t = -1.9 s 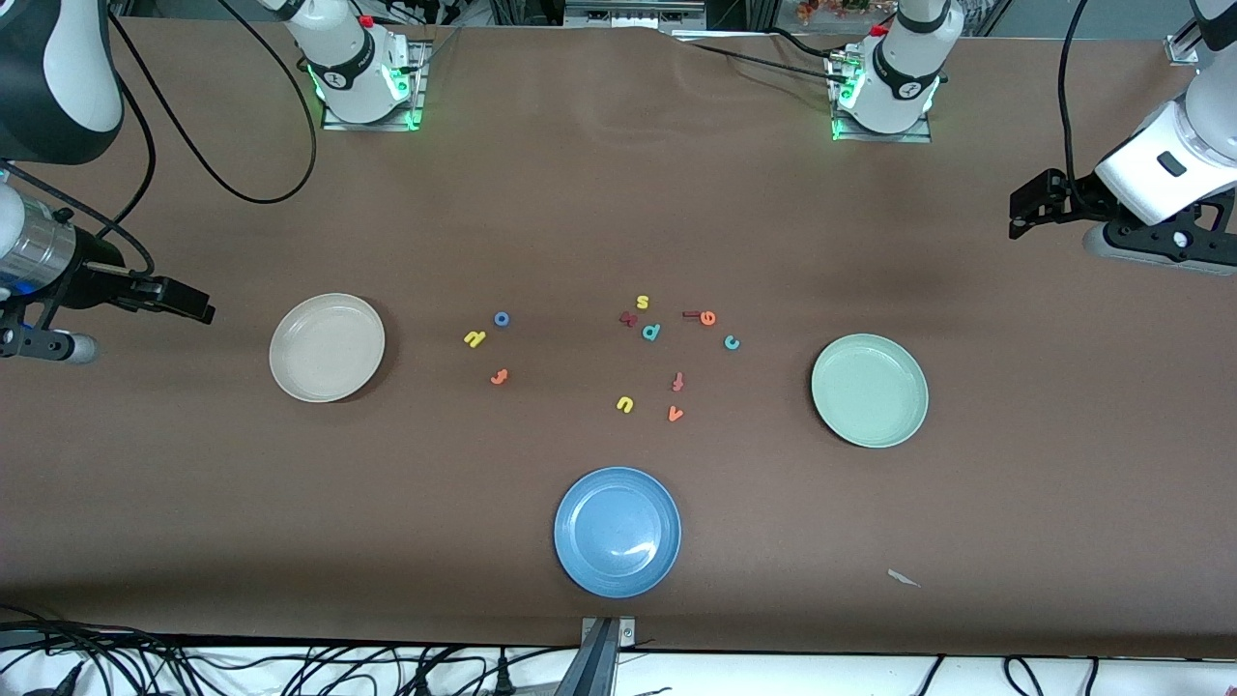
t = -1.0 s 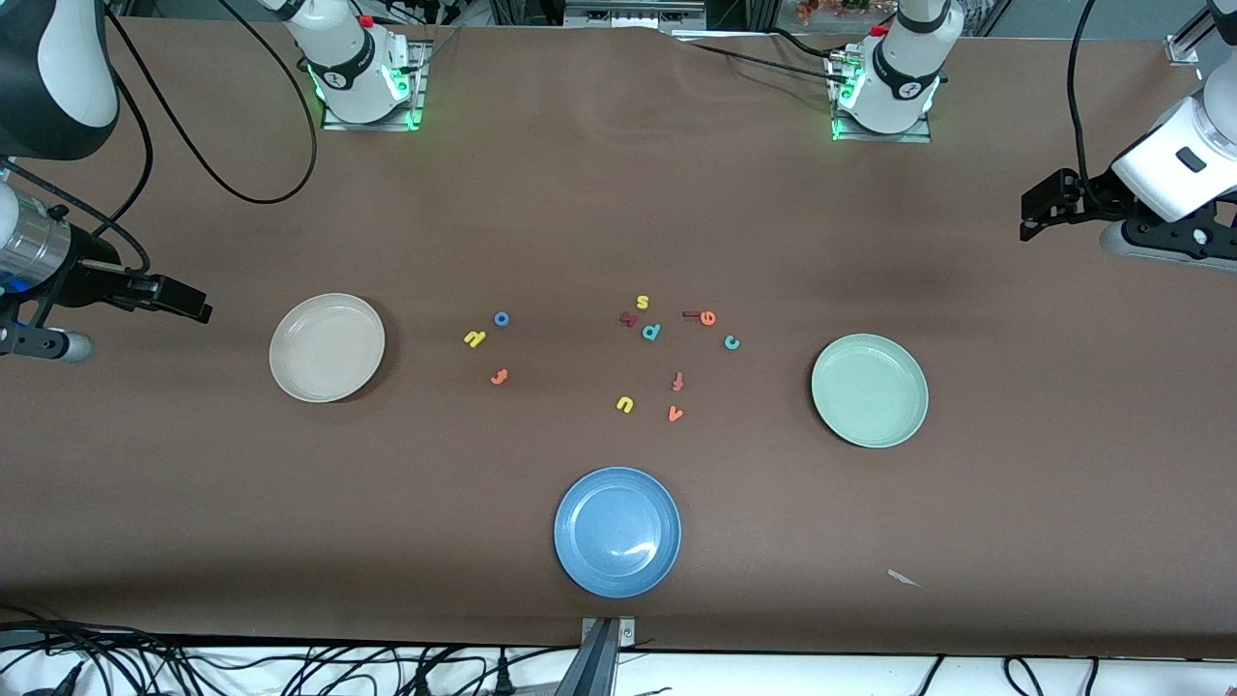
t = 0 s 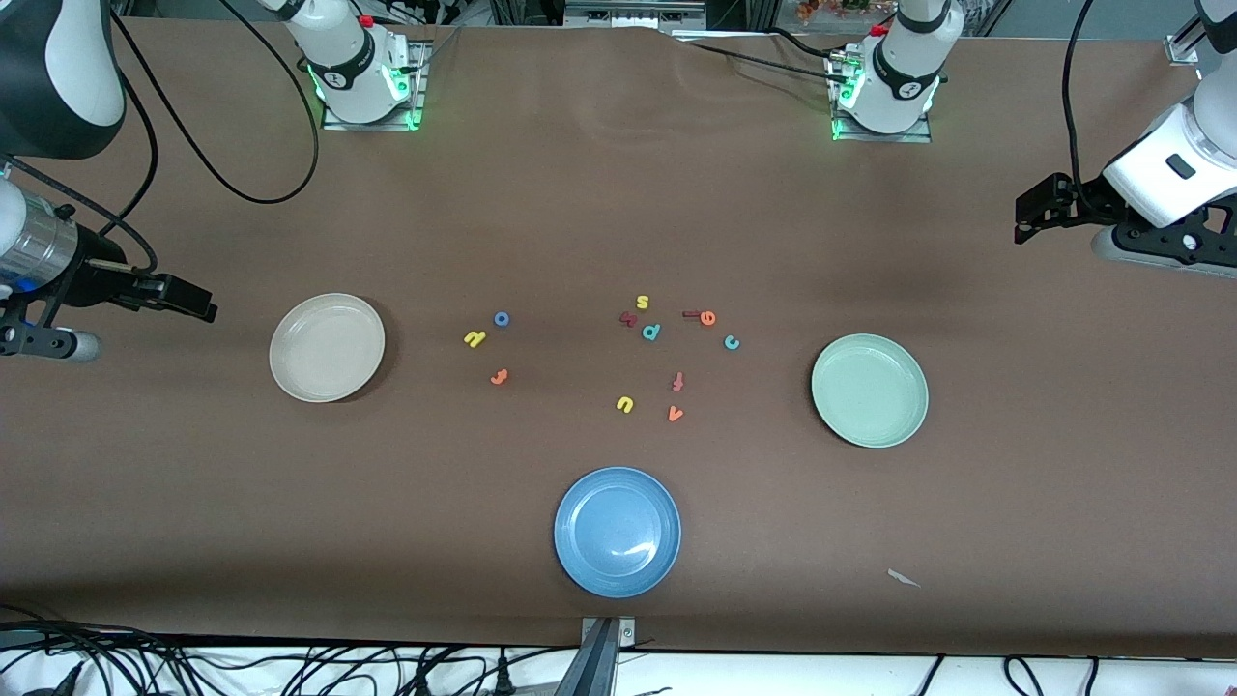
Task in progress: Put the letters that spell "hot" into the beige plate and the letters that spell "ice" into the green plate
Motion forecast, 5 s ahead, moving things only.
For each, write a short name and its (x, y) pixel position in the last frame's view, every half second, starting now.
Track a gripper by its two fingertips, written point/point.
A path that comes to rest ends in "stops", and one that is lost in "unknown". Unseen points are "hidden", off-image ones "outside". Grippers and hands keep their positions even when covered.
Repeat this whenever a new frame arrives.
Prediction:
robot's left gripper: (1020, 236)/(1098, 248) (1016, 237)/(1094, 250) (1017, 235)/(1095, 251) (1017, 236)/(1096, 251) (1019, 236)/(1097, 252) (1017, 237)/(1096, 253) (1013, 236)/(1091, 253) (1015, 236)/(1093, 253) (1016, 237)/(1094, 253) (1015, 237)/(1093, 254) (993, 240)/(1069, 259)
robot's right gripper: (145, 306)/(212, 316) (147, 299)/(214, 309) (146, 298)/(213, 308) (147, 298)/(214, 308) (147, 298)/(214, 308) (147, 298)/(214, 308) (146, 298)/(213, 308) (146, 298)/(213, 308) (147, 298)/(214, 309) (149, 298)/(216, 308) (180, 299)/(246, 311)

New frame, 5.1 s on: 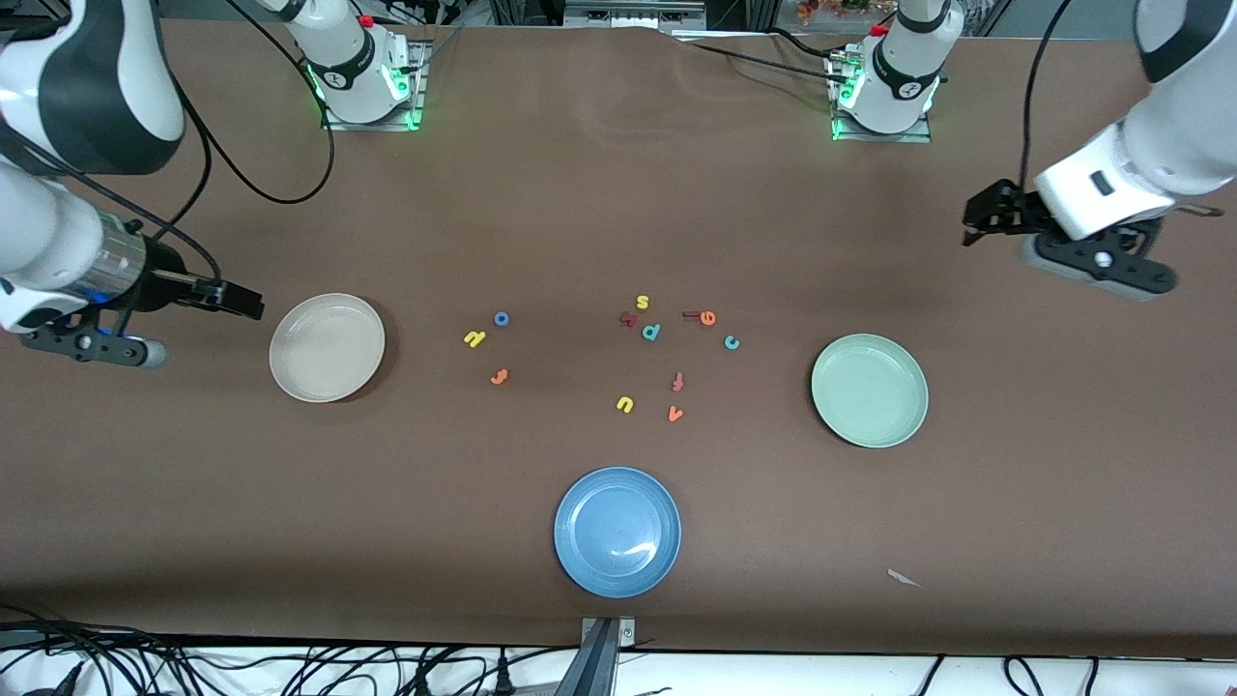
yellow letter h: (474, 338) (474, 338) (474, 338) (475, 338) (477, 338) (477, 338) (477, 338) (479, 338) (481, 338) (467, 337) (378, 338)
robot's left gripper: (967, 239)/(1039, 263) (848, 251)/(902, 294) (762, 276)/(790, 330) (710, 292)/(717, 345) (694, 288)/(695, 336) (693, 289)/(692, 333) (692, 298)/(694, 330) (690, 310)/(691, 318) (698, 319)/(698, 324) (769, 337)/(770, 343) (854, 371)/(855, 377)
robot's right gripper: (195, 301)/(260, 313) (297, 317)/(355, 339) (405, 330)/(452, 353) (438, 326)/(480, 349) (445, 329)/(485, 352) (454, 330)/(490, 353) (458, 334)/(490, 355) (466, 340)/(484, 352) (470, 343)/(481, 350) (456, 342)/(467, 349) (344, 346)/(357, 351)

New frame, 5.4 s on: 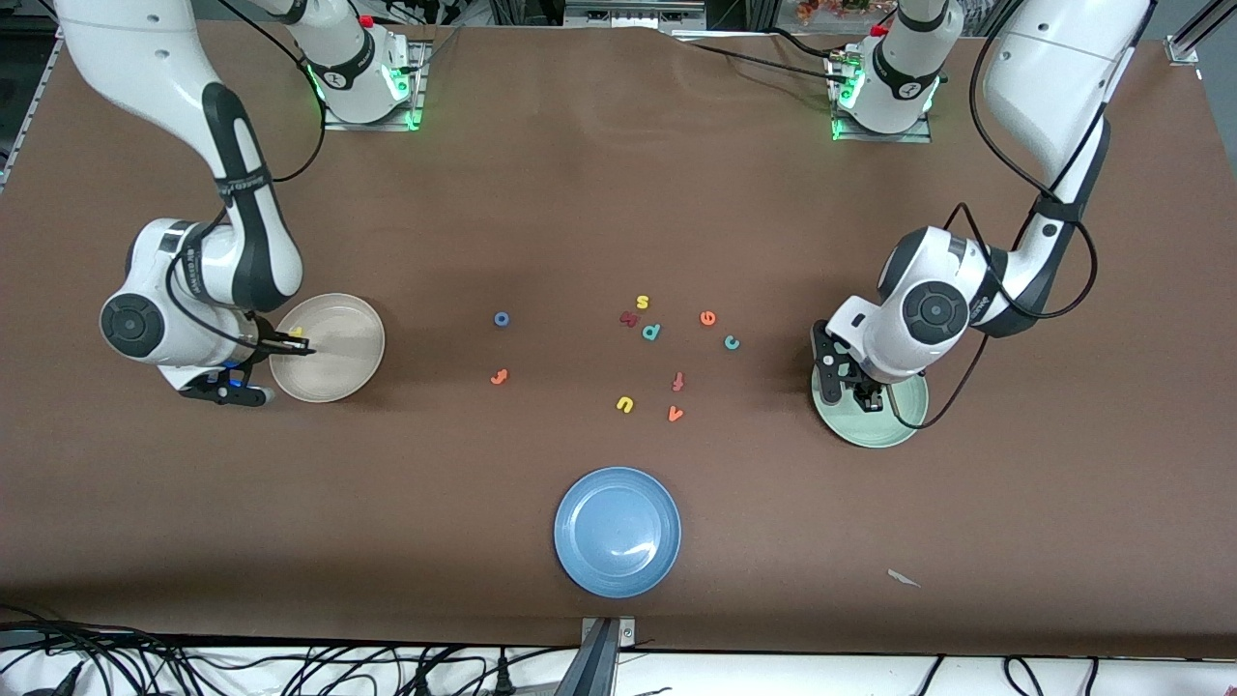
robot's left gripper: (851, 380)/(852, 387) (854, 368)/(861, 405) (815, 346)/(839, 393) (754, 329)/(791, 366) (719, 324)/(748, 354) (723, 328)/(750, 356) (727, 337)/(743, 352) (738, 348)/(749, 358) (798, 370)/(809, 381) (881, 386)/(890, 398) (873, 387)/(881, 399)
robot's right gripper: (288, 345)/(302, 347) (291, 348)/(305, 350) (280, 351)/(320, 356) (343, 341)/(392, 350) (428, 328)/(476, 340) (467, 328)/(511, 335) (482, 326)/(518, 331) (487, 326)/(514, 330) (490, 326)/(510, 329) stops

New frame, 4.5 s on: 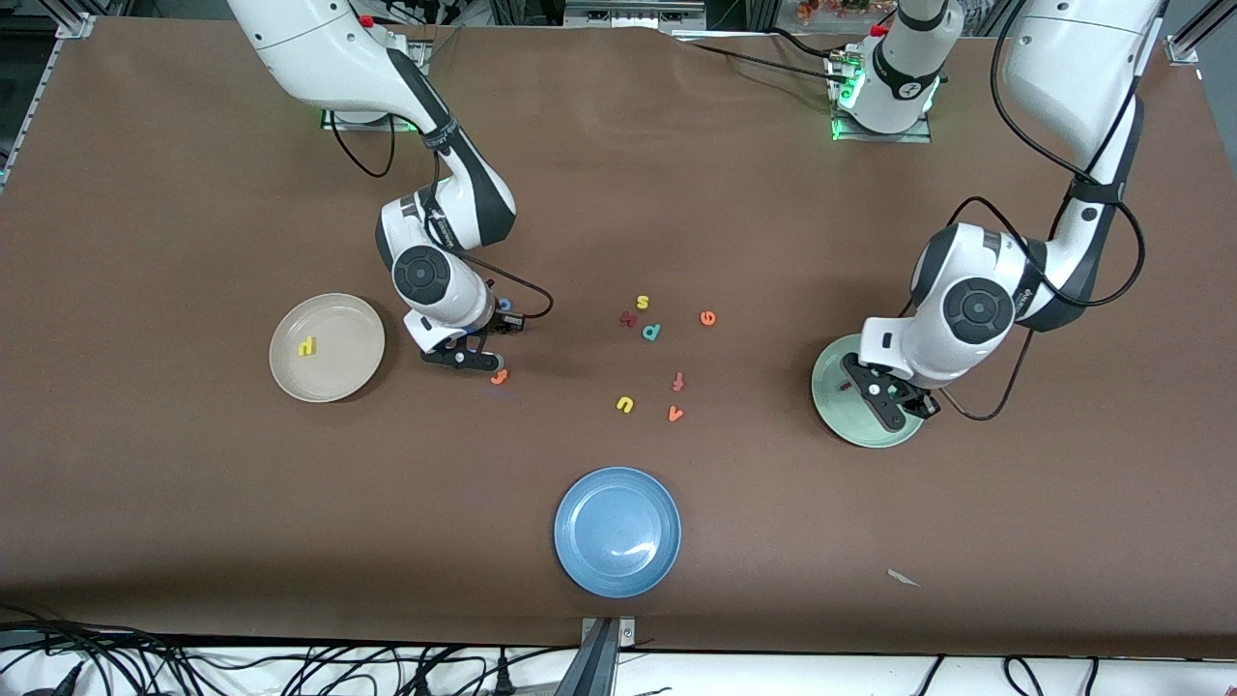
robot's left gripper: (883, 386)/(892, 398) (872, 387)/(880, 399) (883, 388)/(893, 404) (874, 372)/(904, 416) (805, 348)/(844, 387) (727, 317)/(774, 339) (695, 309)/(738, 325) (701, 313)/(717, 320) (696, 312)/(723, 321) (698, 318)/(724, 327) (708, 329)/(736, 338)
robot's right gripper: (495, 326)/(505, 328) (491, 325)/(500, 326) (493, 314)/(518, 319) (494, 300)/(519, 305) (488, 293)/(513, 298) (489, 296)/(513, 302) (489, 297)/(512, 302) (492, 298)/(515, 303) (496, 299)/(512, 302) (496, 299)/(512, 302) (429, 304)/(445, 308)

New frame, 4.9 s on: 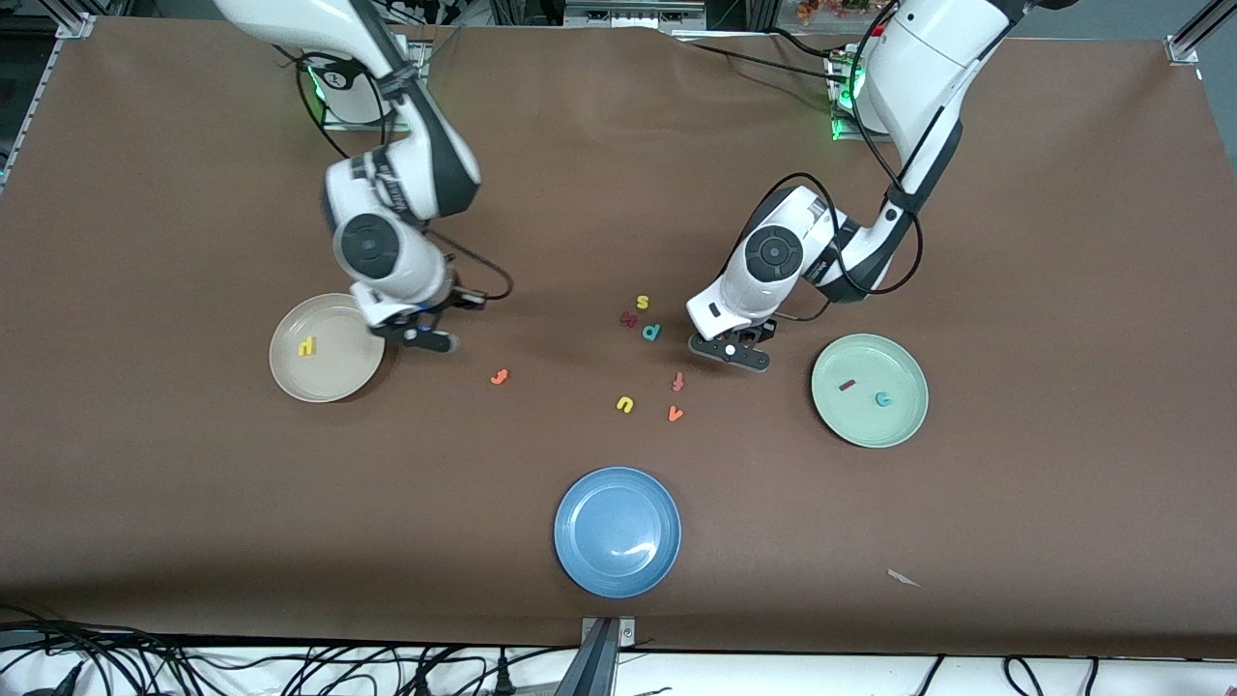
robot's left gripper: (709, 328)/(737, 337) (705, 332)/(732, 340) (706, 332)/(730, 340) (712, 339)/(727, 343) (765, 359)/(780, 364) (859, 365)/(874, 372) (868, 349)/(895, 362) (886, 353)/(941, 375) (958, 272)/(1028, 296) (1010, 223)/(1090, 244) (1004, 215)/(1083, 236)
robot's right gripper: (449, 300)/(466, 304) (336, 323)/(353, 325) (319, 325)/(344, 326) (322, 335)/(373, 336) (388, 337)/(436, 354) (446, 355)/(488, 378) (470, 358)/(510, 381) (480, 365)/(509, 382) (486, 371)/(508, 383) stops

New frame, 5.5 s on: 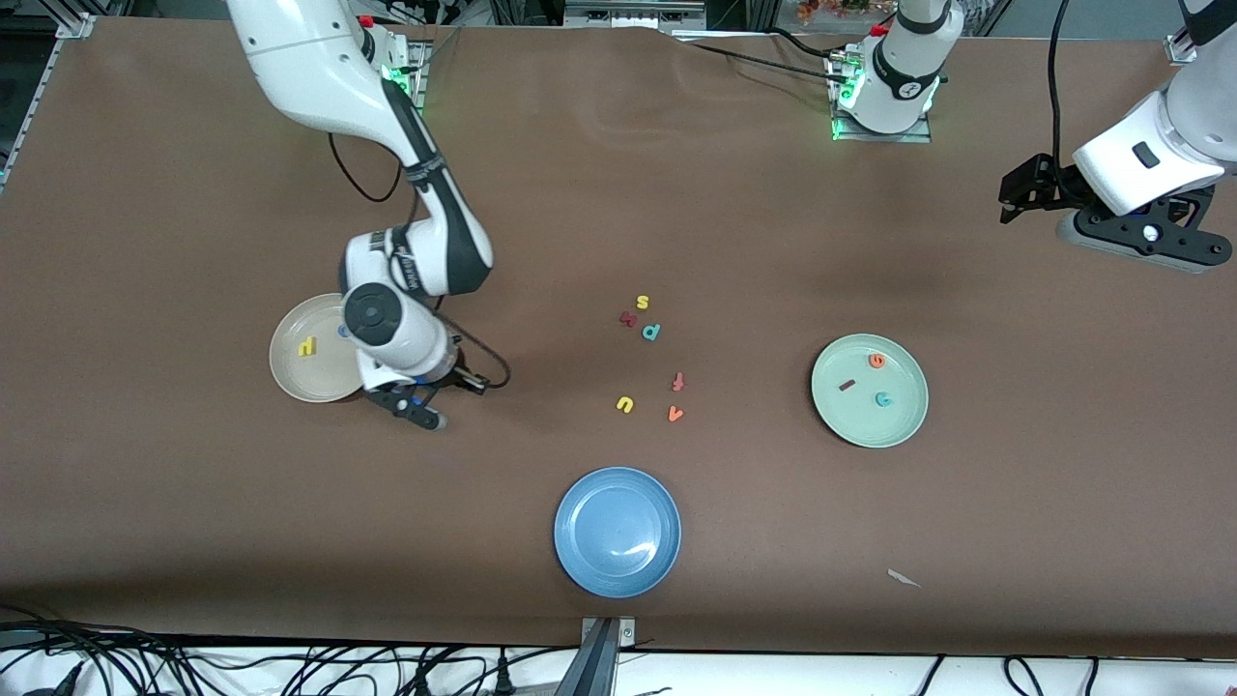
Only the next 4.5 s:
robot's right gripper: (461, 380)/(470, 384) (328, 359)/(340, 361) (317, 349)/(327, 351) (296, 354)/(339, 360) (236, 352)/(292, 359) (185, 337)/(249, 344) (168, 338)/(233, 345) (136, 344)/(208, 349) (119, 330)/(191, 335) (118, 323)/(191, 328)

